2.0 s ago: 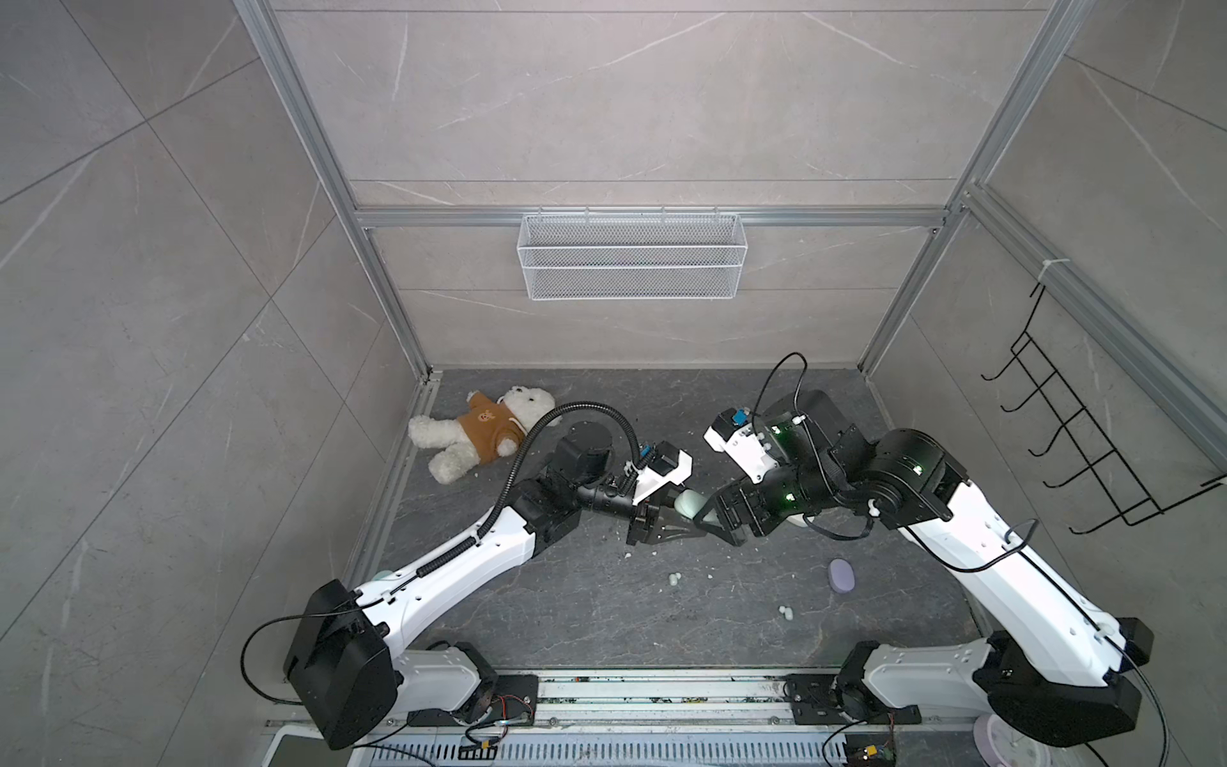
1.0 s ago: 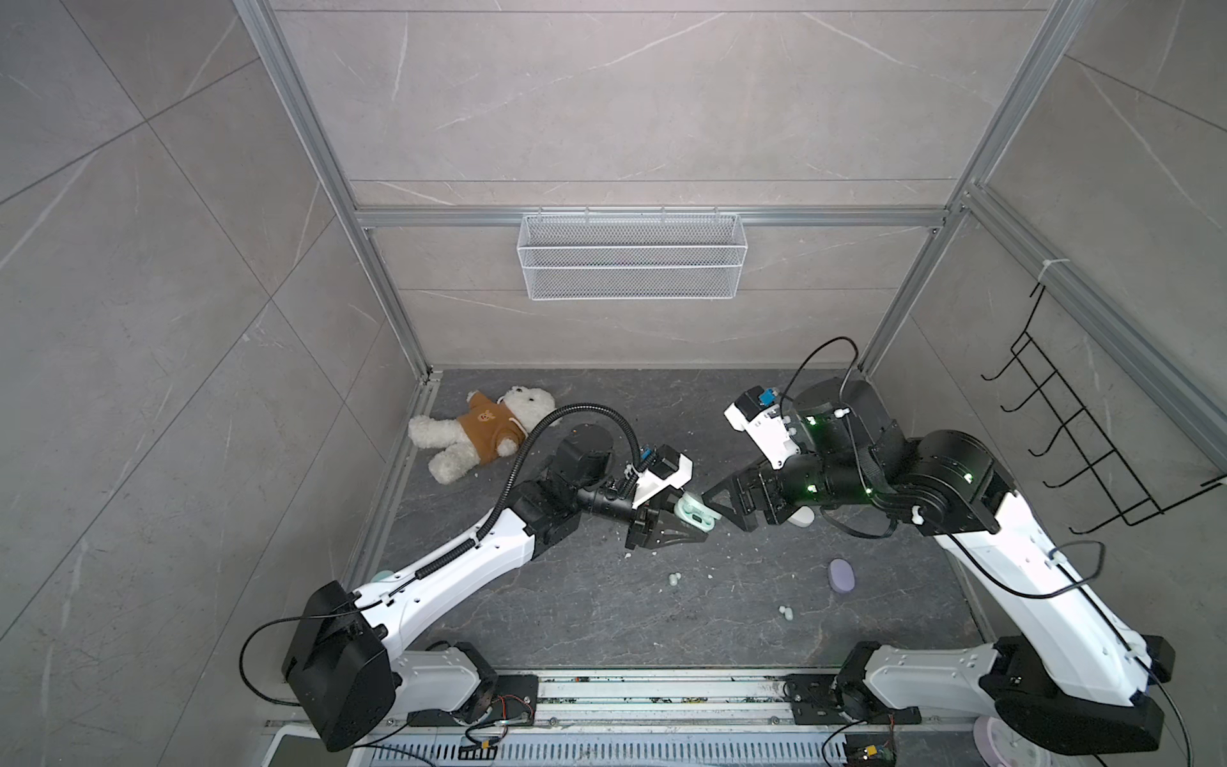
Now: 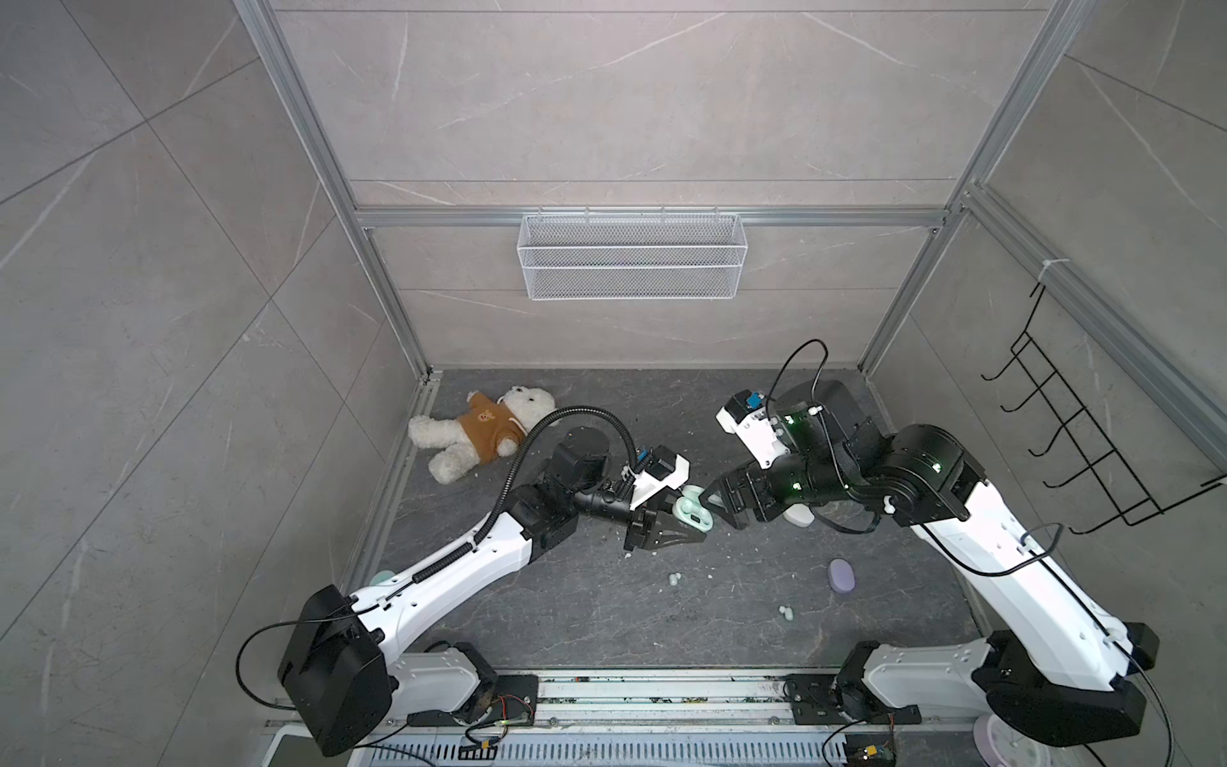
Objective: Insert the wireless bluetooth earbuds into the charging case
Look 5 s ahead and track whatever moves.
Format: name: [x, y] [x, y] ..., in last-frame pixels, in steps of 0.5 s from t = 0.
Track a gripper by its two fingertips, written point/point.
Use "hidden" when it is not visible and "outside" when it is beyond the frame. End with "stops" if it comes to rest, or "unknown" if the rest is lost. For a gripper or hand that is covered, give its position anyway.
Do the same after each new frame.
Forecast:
right gripper: [700, 500]/[704, 495] [700, 485]/[704, 479] [698, 483]/[702, 477] [713, 489]/[717, 483] [739, 556]/[774, 573] [754, 590]/[803, 617] [754, 588]/[799, 614] [754, 591]/[799, 618] [755, 593]/[798, 623] [753, 596]/[793, 630] [748, 591]/[786, 627]

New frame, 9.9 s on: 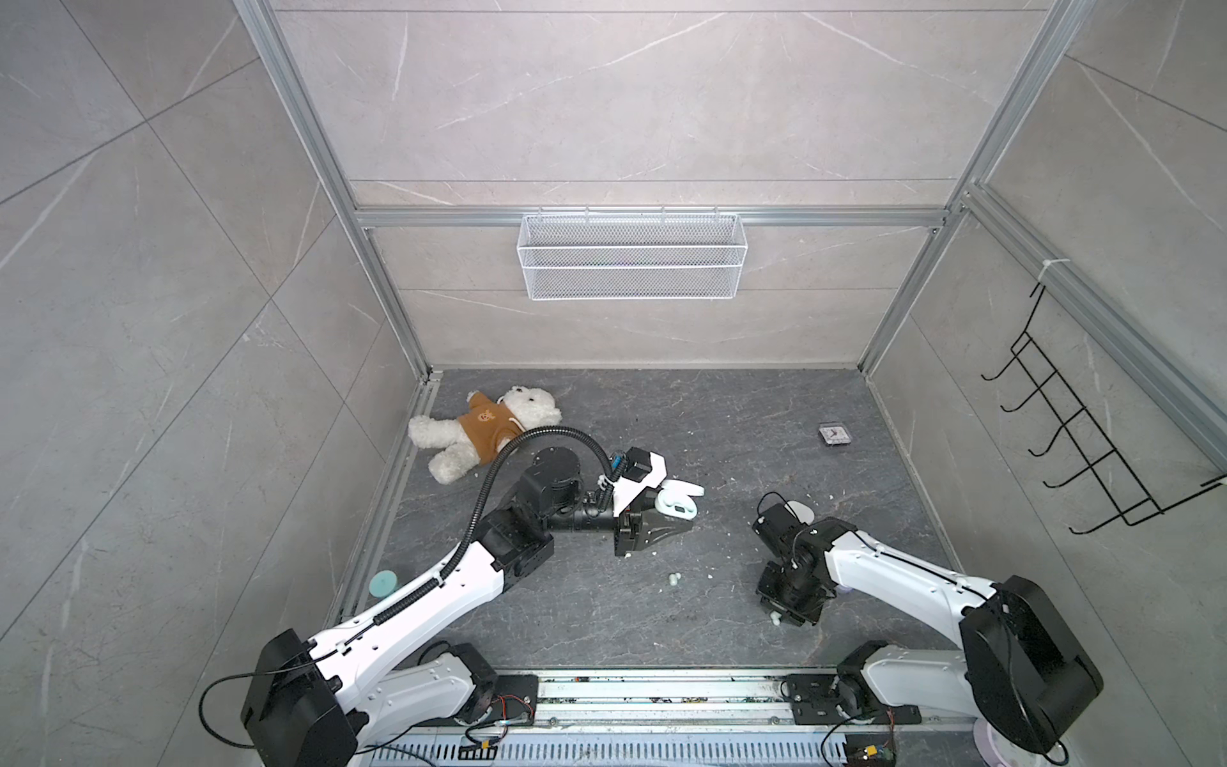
mint green earbud: [774, 617] [772, 616] [770, 614] [761, 607] [742, 592] stops
right gripper: [763, 604]/[778, 619] [763, 604]/[776, 619] [762, 603]/[773, 616] [756, 597]/[766, 608] [738, 582]/[749, 592] [719, 554]/[727, 557] [700, 522]/[704, 518] [695, 506]/[699, 500] [694, 493]/[698, 487] [695, 486]/[698, 480] [710, 488]/[712, 482]

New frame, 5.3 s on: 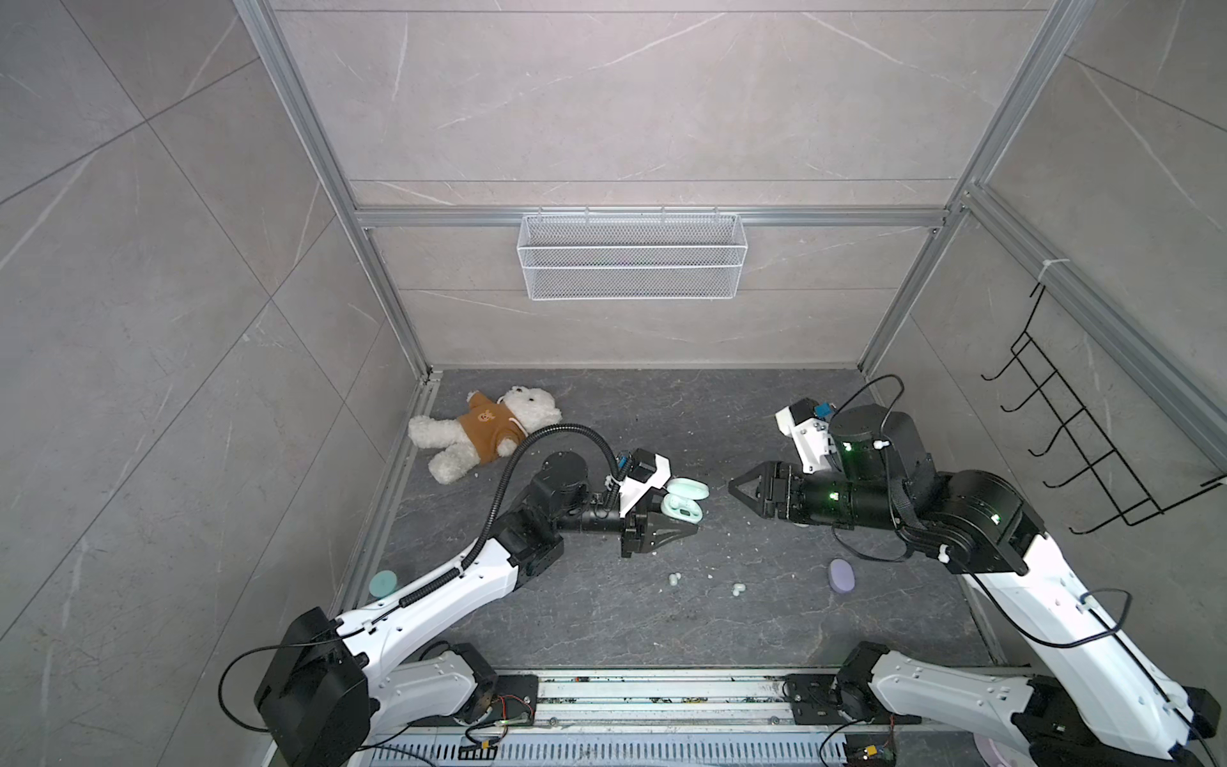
mint green charging case: [684, 500] [677, 504] [671, 506] [671, 506] [671, 504] [671, 506] [671, 506] [671, 506] [678, 499] [688, 472] [696, 466]
mint green earbud: [738, 589] [738, 589] [738, 589] [738, 588] [736, 587] [734, 587] [734, 587] [734, 589] [734, 555] [740, 500] [734, 479]
left gripper: [698, 529]/[694, 506] [691, 532]/[688, 510] [686, 535]/[683, 514] [686, 535]/[683, 514] [686, 533]/[683, 512] [686, 533]/[683, 512] [686, 533]/[683, 512] [686, 533]/[683, 512] [693, 524]/[690, 505] [706, 497]/[700, 477] [713, 493]/[706, 474]
right gripper: [729, 489]/[730, 483] [734, 540]/[743, 546] [737, 579]/[752, 596] [730, 571]/[744, 594] [730, 571]/[742, 593] [730, 575]/[740, 593] [730, 577]/[740, 591] [734, 581]/[740, 591] [733, 547]/[738, 557] [736, 493]/[742, 500] [730, 468]/[734, 477]

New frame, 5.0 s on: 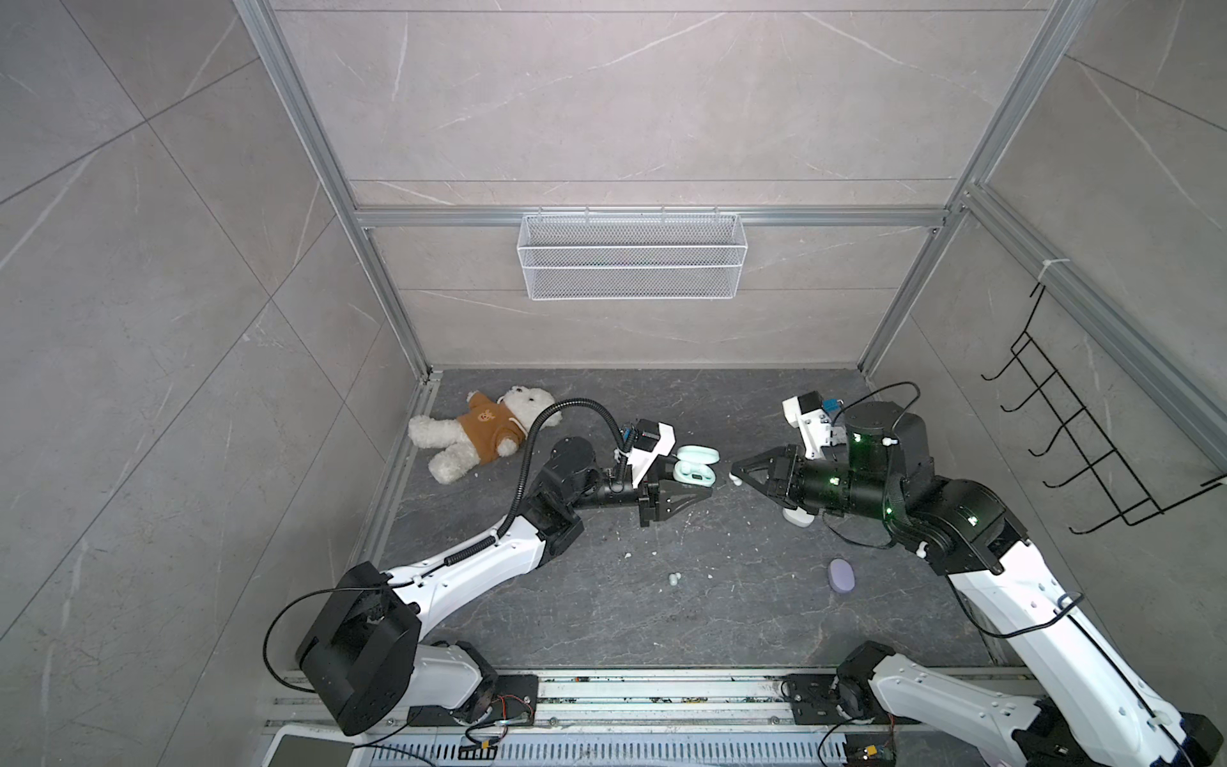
mint green earbud: [734, 479] [720, 477] [709, 476] [705, 477] [703, 477] [701, 477] [700, 477] [697, 477] [693, 478] stops
right gripper: [730, 468]/[734, 477] [718, 469]/[720, 476] [707, 470]/[709, 476] [703, 472]/[705, 477] [701, 472]/[703, 477] [699, 472]/[701, 477] [698, 472]/[700, 477] [695, 472]/[697, 477] [692, 471]/[694, 478] [690, 470]/[692, 479] [712, 482]/[714, 489]

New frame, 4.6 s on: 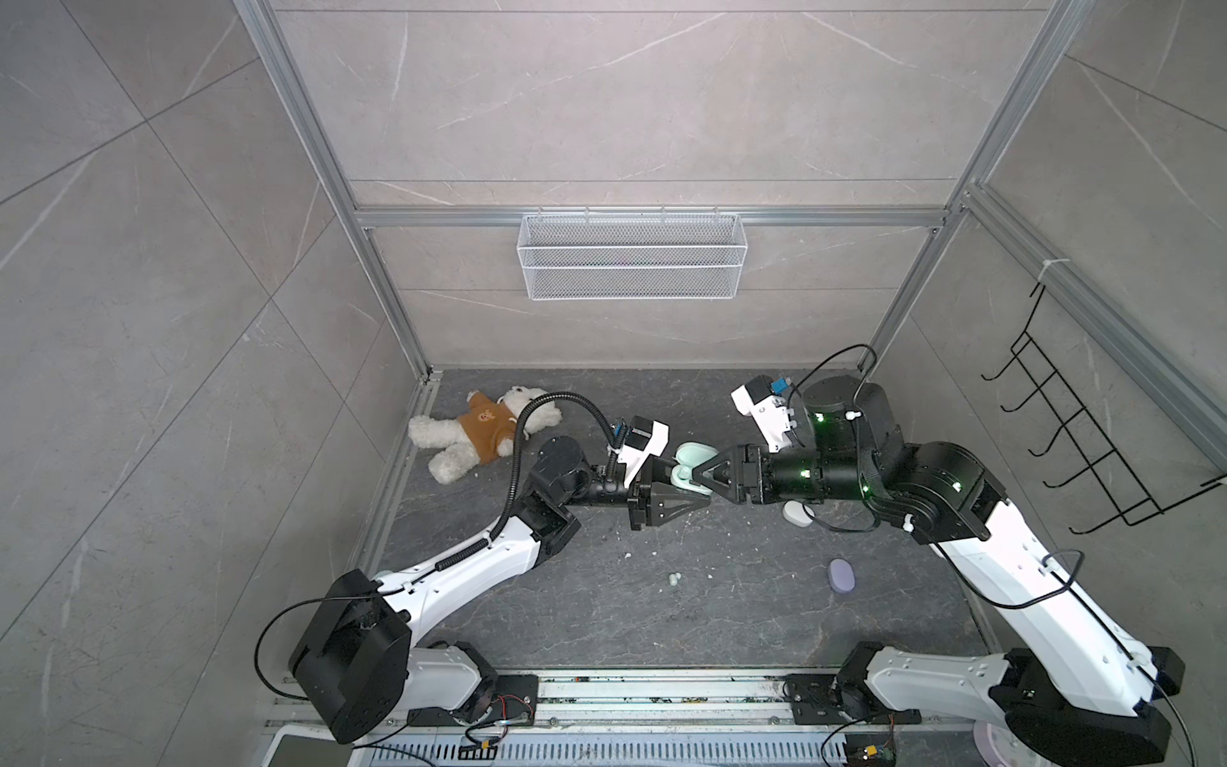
mint green charging case: [694, 468] [692, 474] [671, 485] [655, 499] [650, 502] [650, 502] [647, 504] [644, 504] [643, 506] [638, 508] [632, 511]
mint green earbud: [690, 479] [686, 481] [663, 493] [647, 507] [641, 510] [640, 510] [638, 511] [637, 512] [635, 514] [630, 515] [624, 519]
mint green earbud: [673, 579] [673, 579] [673, 579] [673, 579] [673, 579] [671, 581] [663, 576] [650, 568] [647, 566] hidden hidden
left gripper: [711, 500]/[704, 479] [707, 506]/[700, 483] [688, 516]/[681, 495] [672, 530]/[666, 509] [666, 533]/[660, 512] [655, 538]/[651, 512] [647, 540]/[645, 513] [661, 535]/[654, 514] [660, 537]/[654, 515] [641, 545]/[638, 517] [633, 548]/[630, 521]
right gripper: [690, 470]/[692, 479] [717, 485]/[719, 491] [713, 514]/[715, 520] [686, 557]/[706, 570] [663, 580]/[688, 591] [656, 581]/[681, 593] [646, 570]/[670, 583] [642, 558]/[656, 569] [639, 556]/[652, 568] [640, 571]/[653, 575] [643, 574]/[657, 576]

